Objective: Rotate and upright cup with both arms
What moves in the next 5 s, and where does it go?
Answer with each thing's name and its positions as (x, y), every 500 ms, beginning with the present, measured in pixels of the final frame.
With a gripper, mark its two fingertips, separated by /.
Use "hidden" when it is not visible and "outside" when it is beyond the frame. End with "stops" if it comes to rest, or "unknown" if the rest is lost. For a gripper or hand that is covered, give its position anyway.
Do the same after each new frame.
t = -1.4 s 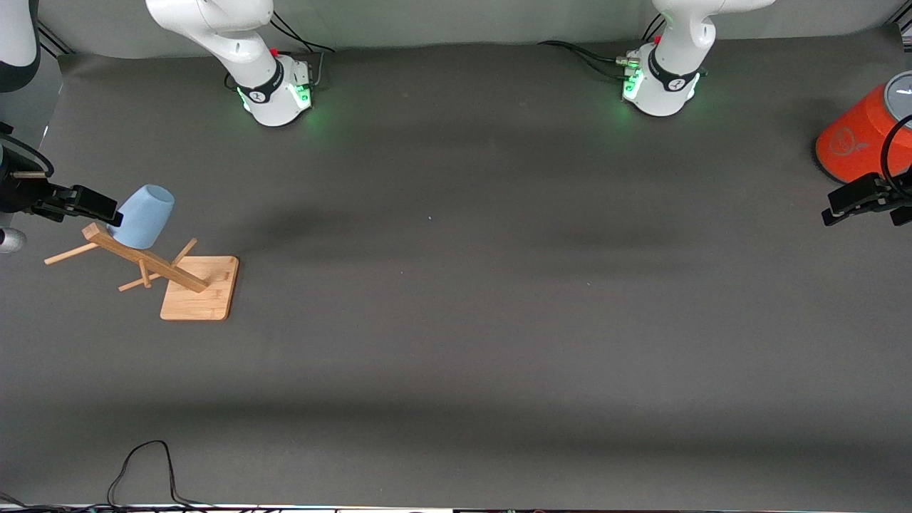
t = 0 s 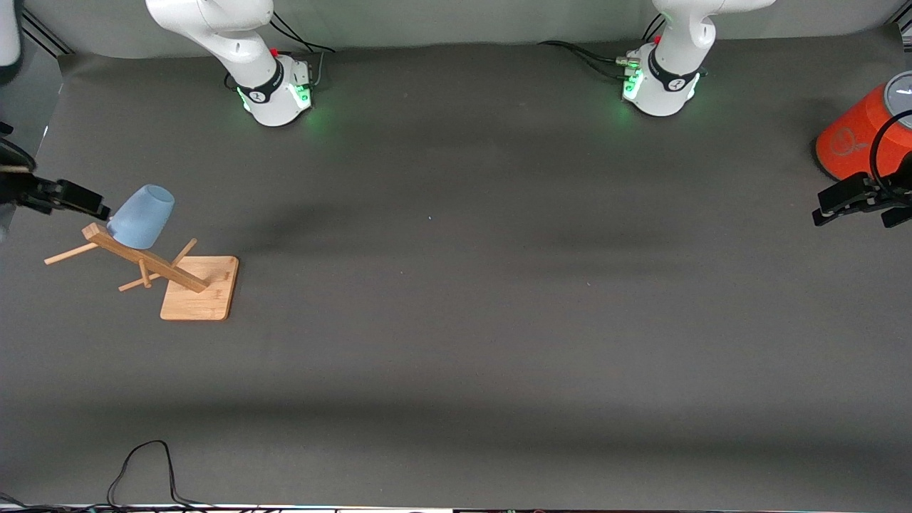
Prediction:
light blue cup: (142, 217) (142, 217) (142, 217) (142, 217) (144, 217) (144, 217) (145, 212) (188, 176) (294, 157) (411, 182) (458, 209)
robot's right gripper: (54, 208)/(105, 214) (49, 179)/(93, 195) (62, 176)/(89, 209) (99, 197)/(122, 230) (130, 209)/(152, 239) (137, 212)/(155, 237) (137, 209)/(156, 234) (175, 168)/(193, 196) (283, 140)/(296, 173) (416, 171)/(420, 206) (464, 199)/(463, 230)

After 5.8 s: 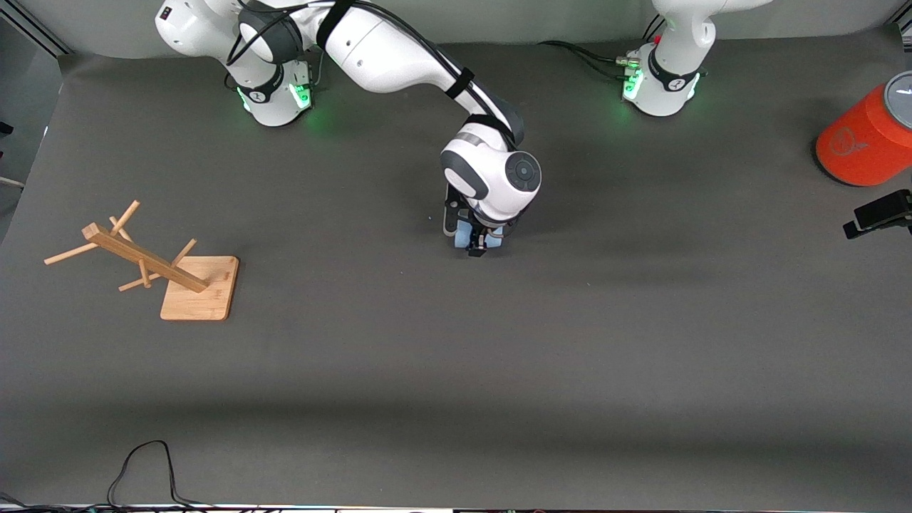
robot's left gripper: (848, 233)/(909, 230) (844, 233)/(904, 231) (837, 233)/(897, 232) (791, 243)/(847, 238) (691, 233)/(747, 225) (593, 218)/(647, 208) (497, 211)/(541, 197) (448, 217)/(482, 202) (446, 232)/(476, 216) (466, 227)/(474, 223) (478, 222)/(480, 221)
robot's right gripper: (471, 220)/(469, 249) (471, 219)/(468, 253) (467, 200)/(465, 237) (387, 164)/(397, 210) (239, 169)/(268, 215) (107, 189)/(147, 221) (70, 218)/(117, 231) (65, 238)/(117, 241) (65, 239)/(117, 242) (70, 241)/(123, 242) (72, 242)/(126, 242)

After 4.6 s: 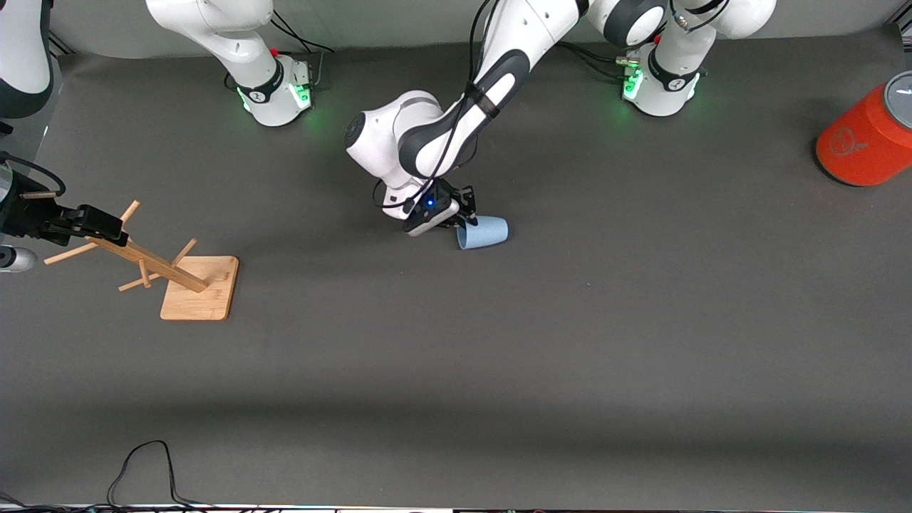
light blue cup: (482, 232) (474, 233) (467, 234) (462, 235) stops
robot's left gripper: (467, 226)/(475, 222) (478, 223)/(480, 222) (474, 222)/(476, 221) (467, 222)/(469, 221) (466, 223)/(467, 222) (464, 227)/(471, 220) (457, 234)/(485, 211) (478, 235)/(516, 216) (608, 249)/(659, 235) (740, 213)/(796, 207) (759, 186)/(817, 184)
robot's right gripper: (70, 241)/(123, 241) (72, 242)/(125, 243) (70, 243)/(123, 244) (70, 244)/(124, 244) (69, 244)/(123, 244) (75, 241)/(127, 241) (75, 241)/(127, 241) (75, 241)/(128, 241) (84, 241)/(137, 240) (151, 237)/(205, 230) (78, 240)/(130, 241)

